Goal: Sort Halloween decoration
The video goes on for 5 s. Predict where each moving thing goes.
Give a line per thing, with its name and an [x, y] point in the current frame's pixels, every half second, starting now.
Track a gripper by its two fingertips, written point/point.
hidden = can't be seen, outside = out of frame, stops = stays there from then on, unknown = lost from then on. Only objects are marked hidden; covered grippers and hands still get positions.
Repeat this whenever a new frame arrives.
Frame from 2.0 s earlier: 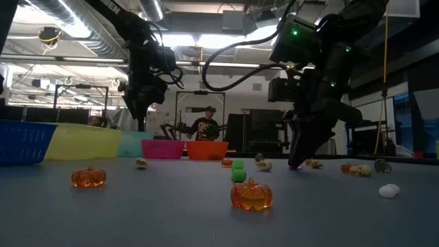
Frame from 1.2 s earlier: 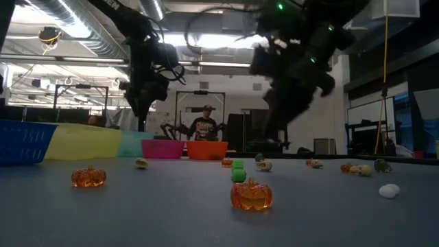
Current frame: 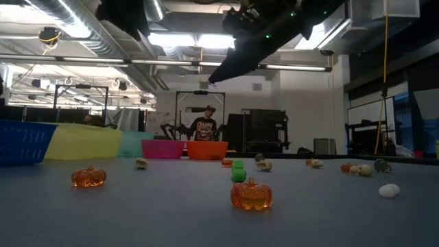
small purple toy: [213, 84] [190, 58] [165, 82] hidden hidden hidden hidden hidden hidden hidden hidden
robot's left gripper: [142, 42]/[149, 36] [139, 29]/[144, 20] [140, 27]/[145, 18] [141, 26]/[146, 17] [141, 26]/[146, 16] [141, 26]/[146, 16] [143, 25]/[148, 15] [153, 25]/[158, 15] [173, 56]/[173, 49] [168, 110]/[161, 108] [156, 142]/[143, 142]
robot's right gripper: [210, 81]/[210, 81] [187, 56]/[188, 57] [162, 88]/[163, 88] [168, 101]/[169, 101] [168, 102]/[169, 102] [168, 106]/[171, 105] [167, 108]/[174, 107] [198, 90]/[203, 91] [237, 64]/[237, 64] [277, 74]/[273, 75] [280, 105]/[276, 104]

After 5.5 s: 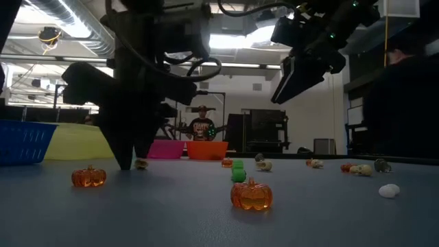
small beige skull: [141, 163] [141, 163] [141, 163] [142, 163] [142, 164] [142, 164] [142, 153] [142, 135] [87, 97] [10, 77] hidden
robot's left gripper: [141, 166]/[126, 169] [140, 169]/[129, 170] [147, 163]/[137, 163] [148, 164]/[139, 163] [141, 168]/[134, 168] [142, 169]/[138, 169] [141, 168]/[139, 168] [141, 147]/[139, 146] [79, 97]/[76, 96] outside outside

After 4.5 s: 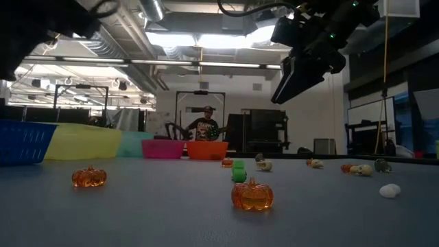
robot's left gripper: outside outside outside outside [41, 84]/[41, 76] [136, 80]/[149, 58] [110, 142]/[117, 134] [96, 181]/[95, 184] [91, 187]/[89, 192] stops

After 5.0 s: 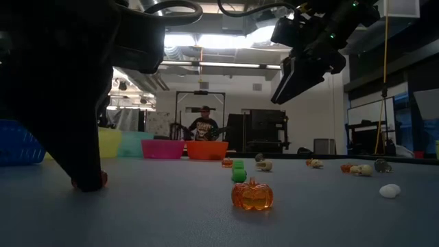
translucent orange pumpkin: [90, 179] [94, 177] [114, 125] [72, 56] hidden hidden hidden hidden hidden hidden hidden
robot's left gripper: [90, 188]/[89, 191] [95, 183]/[95, 185] [122, 134]/[122, 132] [49, 58]/[40, 52] outside outside stops
robot's right gripper: [277, 103]/[273, 103] [277, 103]/[273, 103] [277, 103]/[273, 103] [277, 103]/[273, 103] [277, 103]/[273, 103] [277, 103]/[273, 103] [277, 103]/[273, 103] [277, 103]/[273, 103] [277, 103]/[273, 103] [277, 103]/[273, 103] [258, 60]/[249, 67]

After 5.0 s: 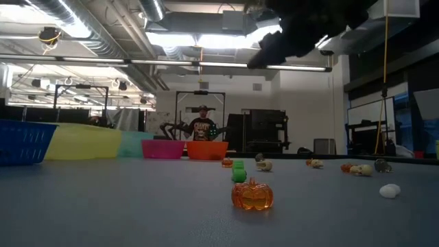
green toy figure: [239, 172] [239, 172] [239, 172] [239, 172] [239, 172] [238, 172] [235, 172] [232, 172] [197, 130] [169, 87] hidden
robot's right gripper: [258, 60]/[249, 67] [268, 49]/[245, 53] [256, 116]/[232, 114] [252, 164]/[227, 158] [251, 180]/[226, 172] [250, 180]/[227, 173] [244, 179]/[235, 176] [242, 178]/[235, 176] [202, 134]/[197, 133] [180, 58]/[176, 58] [195, 52]/[192, 52]

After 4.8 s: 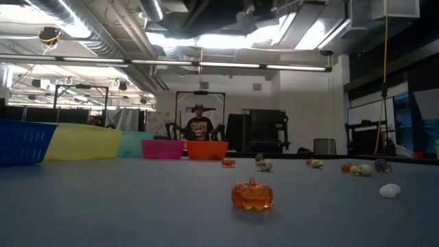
green toy figure: hidden hidden [204, 119] [207, 131] [207, 131] hidden hidden hidden hidden hidden hidden
robot's left gripper: outside outside [64, 20]/[77, 12] [112, 38]/[123, 37] [119, 42]/[131, 42] [122, 44]/[134, 44] [142, 54]/[153, 58] [171, 70]/[179, 76] [252, 84]/[258, 80] [269, 89]/[270, 84] [282, 142]/[283, 141]
robot's right gripper: [185, 39]/[182, 39] [199, 73]/[198, 72] [208, 123]/[208, 122] [211, 129]/[210, 128] [211, 129]/[210, 128] [212, 130]/[211, 128] [251, 90]/[247, 92] [283, 39]/[278, 45] [326, 24]/[319, 34] [337, 63]/[333, 72] [333, 95]/[331, 102]

